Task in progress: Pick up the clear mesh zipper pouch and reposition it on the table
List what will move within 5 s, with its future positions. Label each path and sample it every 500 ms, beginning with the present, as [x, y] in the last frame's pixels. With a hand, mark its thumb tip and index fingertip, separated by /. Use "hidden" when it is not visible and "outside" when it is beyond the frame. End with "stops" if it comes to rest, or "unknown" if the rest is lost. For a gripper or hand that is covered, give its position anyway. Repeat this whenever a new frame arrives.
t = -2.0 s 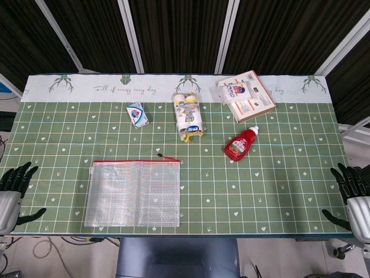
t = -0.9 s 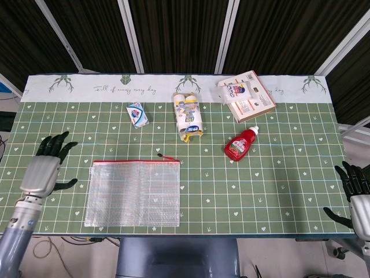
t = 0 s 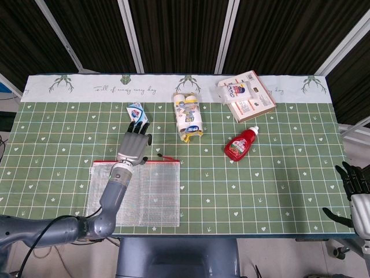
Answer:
clear mesh pouch with red zipper: [134, 193] [134, 193] [134, 193] [134, 193] [134, 193] [134, 193] [137, 191] [152, 184] [167, 179] [175, 180] [177, 180]
left robot hand: [147, 158]/[150, 144] [160, 155]/[163, 146] [163, 155]/[165, 149] [163, 155]/[164, 151] [162, 155]/[164, 153] [163, 155]/[165, 153] [175, 152]/[177, 149] [191, 149]/[193, 146] [205, 149]/[207, 146] [214, 154]/[216, 151] [216, 156]/[219, 153]
right robot hand: [323, 209]/[335, 166] [325, 207]/[339, 164] [325, 207]/[341, 165] [326, 207]/[341, 165] [327, 207]/[343, 165] [327, 207]/[343, 164] [324, 208]/[341, 165] [308, 205]/[325, 161] [271, 194]/[285, 155] [237, 187]/[246, 158] [217, 182]/[224, 162]

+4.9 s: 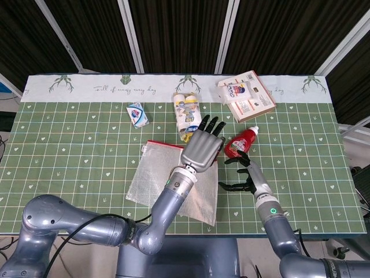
clear mesh pouch with red zipper: [176, 180] [178, 180] [178, 180] [178, 181] [178, 181] [178, 181] [180, 181] [184, 179] [190, 178] [202, 177] [203, 170]
left robot hand: [216, 156]/[219, 153] [217, 156]/[219, 153] [217, 157]/[219, 154] [216, 157]/[218, 154] [216, 156]/[218, 153] [215, 157]/[217, 154] [207, 154]/[209, 151] [199, 152]/[200, 149] [193, 151]/[195, 148] [190, 148]/[191, 146] [177, 145]/[179, 143]
right robot hand: [219, 183]/[225, 163] [213, 176]/[218, 161] [211, 170]/[216, 160] [211, 167]/[215, 160] [212, 165]/[216, 160] [212, 164]/[216, 159] [213, 162]/[216, 157] [213, 158]/[215, 154] [213, 153]/[214, 150] [215, 150]/[217, 146] [228, 140]/[230, 136]

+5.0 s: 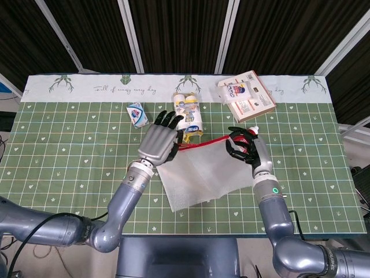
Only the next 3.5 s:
clear mesh pouch with red zipper: [203, 170] [199, 160] [197, 153] [199, 153] [205, 157] [211, 154] [211, 147] [208, 148]
left robot hand: [177, 145]/[179, 143] [153, 145]/[155, 143] [133, 145]/[135, 143] [122, 146]/[124, 144] [119, 155]/[122, 138] [109, 165]/[111, 135] [80, 177]/[78, 141] [57, 187]/[51, 145]
right robot hand: [228, 140]/[230, 136] [239, 136]/[241, 132] [247, 134]/[249, 129] [251, 132]/[254, 128] [241, 143]/[257, 119] [242, 156]/[267, 116] [273, 173]/[294, 128] [299, 186]/[316, 140]

